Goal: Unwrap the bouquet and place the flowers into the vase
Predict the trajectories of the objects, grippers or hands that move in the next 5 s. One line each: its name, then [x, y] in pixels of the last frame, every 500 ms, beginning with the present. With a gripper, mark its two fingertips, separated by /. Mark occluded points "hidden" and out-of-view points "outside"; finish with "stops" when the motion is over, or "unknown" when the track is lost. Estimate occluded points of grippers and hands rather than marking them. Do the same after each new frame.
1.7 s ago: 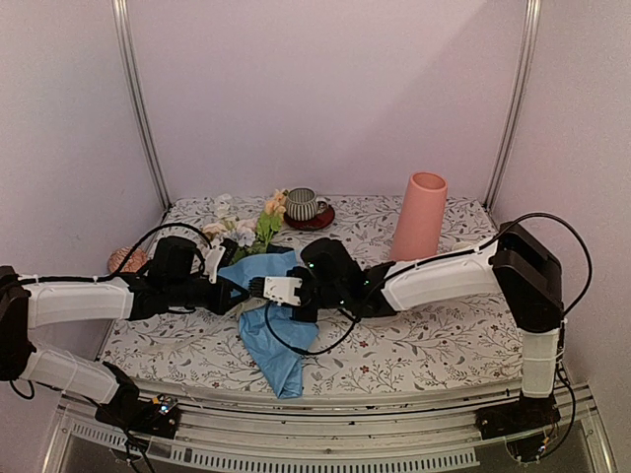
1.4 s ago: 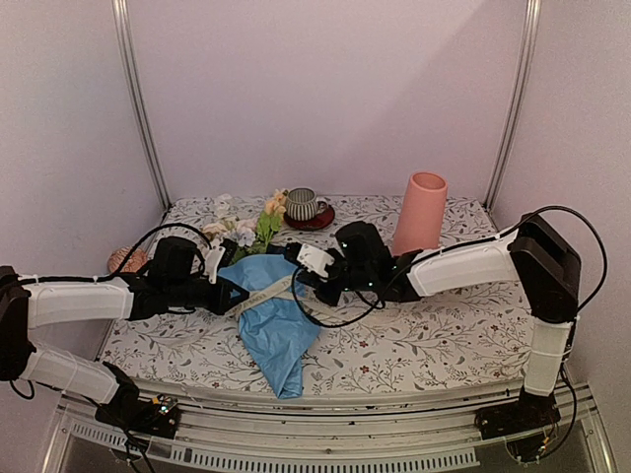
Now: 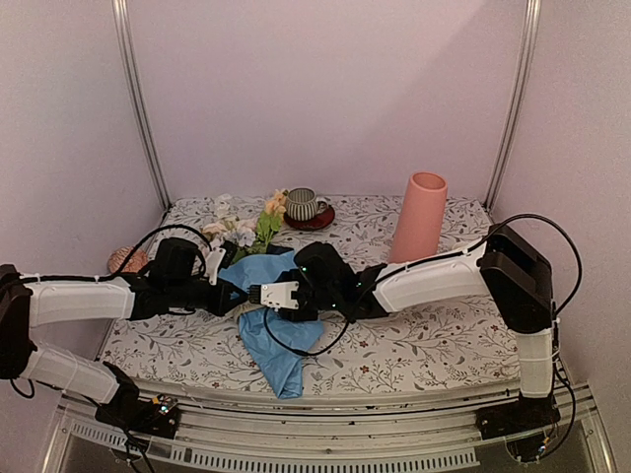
printed cream ribbon: [243, 308] [241, 310] [246, 307] [287, 292] [321, 282] [334, 288] [346, 293] stops
robot's right gripper: [276, 306]/[276, 285] [271, 301]/[271, 289] [276, 288]/[276, 286] [323, 261]/[324, 261] [355, 248]/[360, 245] [355, 251]/[367, 248] [356, 241]/[375, 237] [338, 232]/[370, 223] [334, 280]/[361, 279] [338, 294]/[357, 294] [346, 295]/[348, 295]

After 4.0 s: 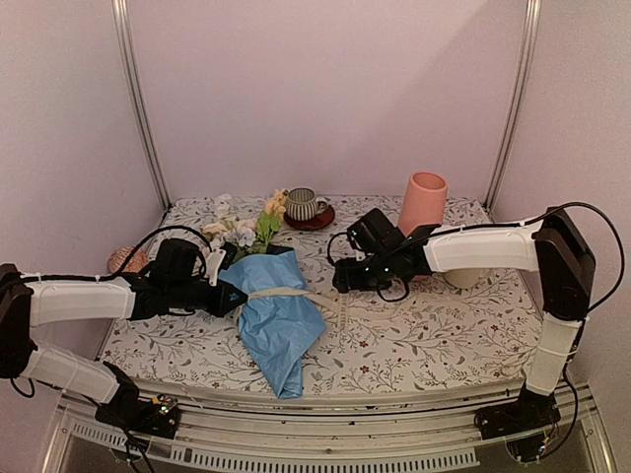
printed cream ribbon: [346, 293] [346, 293] [346, 293] [346, 293] [346, 293] [346, 293] [347, 291] [349, 290] [350, 259] stops
robot's left gripper: [246, 298]/[246, 298] [246, 298]/[246, 298] [246, 298]/[246, 298] [246, 298]/[246, 298] [245, 298]/[245, 298] [245, 298]/[245, 298] [245, 298]/[245, 298] [245, 298]/[245, 298] [245, 298]/[245, 298] [236, 286]/[249, 291] [227, 266]/[254, 277]
robot's right gripper: [335, 283]/[361, 281] [338, 294]/[357, 294] [347, 295]/[348, 295] [350, 260]/[362, 261] [339, 279]/[361, 277] [339, 291]/[359, 288] [339, 295]/[356, 293] [347, 292]/[348, 292] [354, 223]/[359, 223] [340, 217]/[367, 210] [361, 259]/[398, 248]

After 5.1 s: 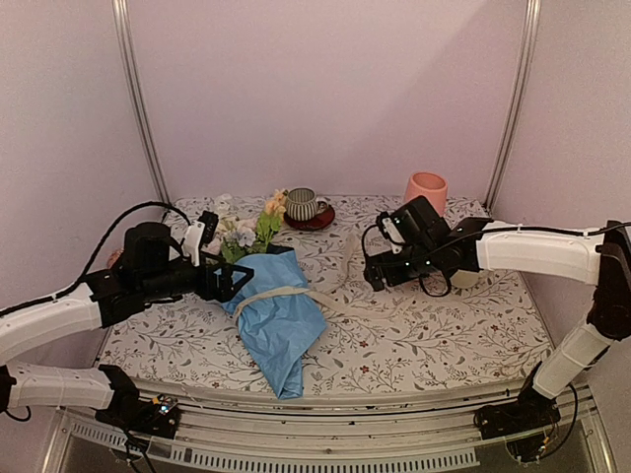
cream ribbon: [317, 300] [317, 300] [317, 300] [317, 299] [312, 295] [309, 293] [307, 293] [306, 293] [306, 293] [309, 294] [265, 283]
robot's left gripper: [226, 262]/[253, 274] [224, 257]/[251, 268] [225, 256]/[252, 267] [224, 256]/[251, 268] [229, 256]/[254, 270] [252, 262]/[271, 285] [246, 261]/[264, 292] [253, 269]/[265, 301] [283, 279]/[290, 307] [318, 285]/[318, 286] [249, 229]/[249, 229]
robot's right gripper: [366, 275]/[402, 264] [379, 295]/[415, 288] [388, 303]/[420, 298] [390, 305]/[408, 305] [357, 283]/[358, 282] [318, 264]/[319, 263] [311, 271]/[312, 270] [312, 275]/[313, 274] [311, 275]/[311, 273] [310, 276]/[311, 274] [319, 281]/[331, 262]

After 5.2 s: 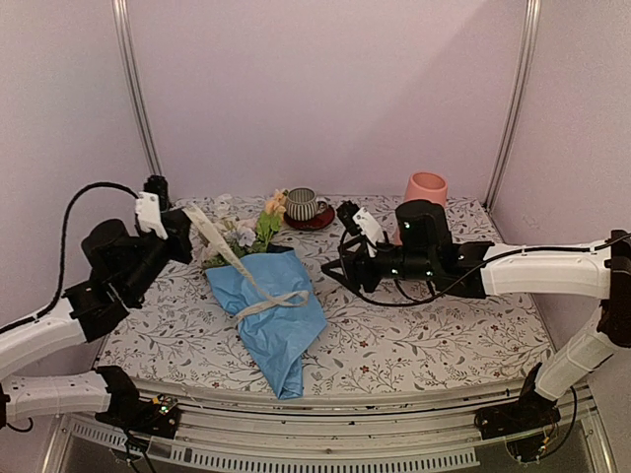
cream ribbon: [248, 279] [173, 309] [163, 307] [164, 312] stops
robot's left gripper: [192, 209]/[192, 209] [111, 232]/[111, 232] [77, 244]/[77, 244] [79, 278]/[108, 251] [88, 280]/[116, 252] [94, 248]/[124, 223] [187, 290]/[204, 274] [204, 290]/[217, 278] [210, 295]/[220, 285] [217, 298]/[225, 290] [226, 291]/[229, 288]
robot's right gripper: [323, 268]/[339, 251] [334, 252]/[354, 239] [335, 253]/[356, 241] [335, 252]/[355, 240] [334, 256]/[354, 243] [323, 281]/[340, 273] [328, 284]/[346, 278] [315, 287]/[335, 283] [311, 295]/[332, 296] [309, 303]/[317, 306] [322, 306]/[323, 306]

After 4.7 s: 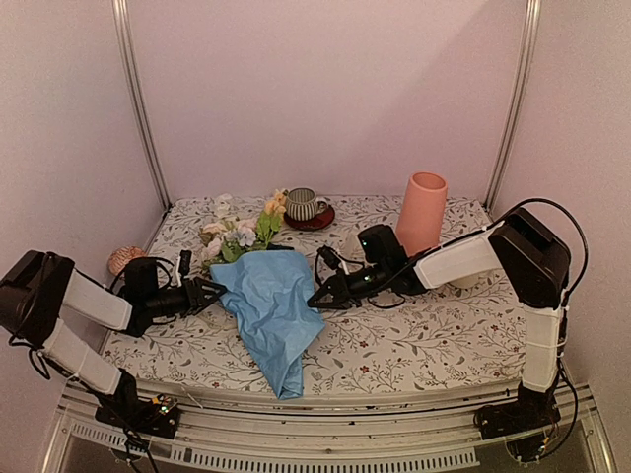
blue wrapping paper: [274, 310] [282, 309] [297, 299] [300, 293] [295, 297] [284, 311] [270, 316] [259, 319] [256, 324] stops
robot's left gripper: [220, 294]/[225, 289] [232, 291]/[235, 287] [248, 285]/[252, 282] [251, 284]/[258, 281] [216, 260]/[230, 257] [179, 229]/[197, 226] [164, 209]/[185, 208] [191, 241]/[209, 241] [193, 288]/[215, 283] [201, 296]/[220, 288] [183, 282]/[202, 273]
robot's right gripper: [311, 304]/[311, 304] [329, 306]/[329, 306] [343, 301]/[344, 301] [347, 292]/[348, 292] [313, 275]/[314, 275] [239, 300]/[240, 297] [262, 291]/[272, 277] [277, 298]/[291, 288] [244, 319]/[266, 304] [240, 325]/[262, 309] [242, 330]/[257, 317]

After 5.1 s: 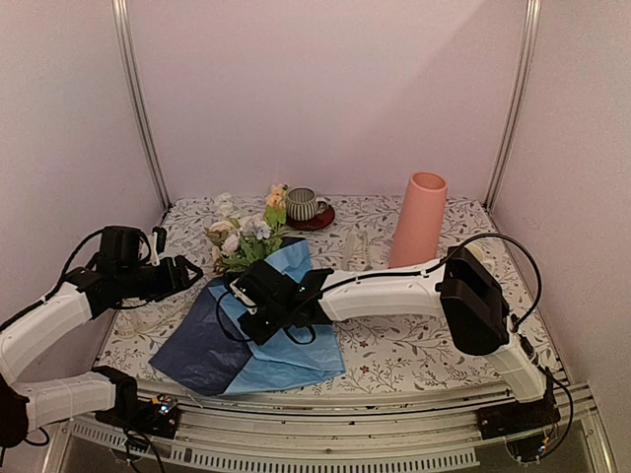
blue wrapping paper: [256, 327] [258, 329] [259, 328] [274, 322] [277, 322] [280, 321] stops
robot's left gripper: [183, 282]/[202, 273] [187, 280]/[205, 272] [200, 282]/[216, 274] [236, 291]/[252, 285] [237, 290]/[254, 286] [238, 297]/[256, 294] [237, 285]/[250, 284] [244, 296]/[244, 296] [234, 316]/[234, 316] [222, 313]/[222, 313] [222, 308]/[222, 308]
robot's right gripper: [245, 329]/[257, 319] [252, 301]/[253, 300] [295, 264]/[296, 263] [368, 276]/[382, 275] [374, 244]/[396, 239] [351, 215]/[374, 206] [324, 230]/[343, 219] [338, 270]/[339, 269] [363, 297]/[364, 297] [388, 303]/[389, 303] [406, 289]/[407, 289]

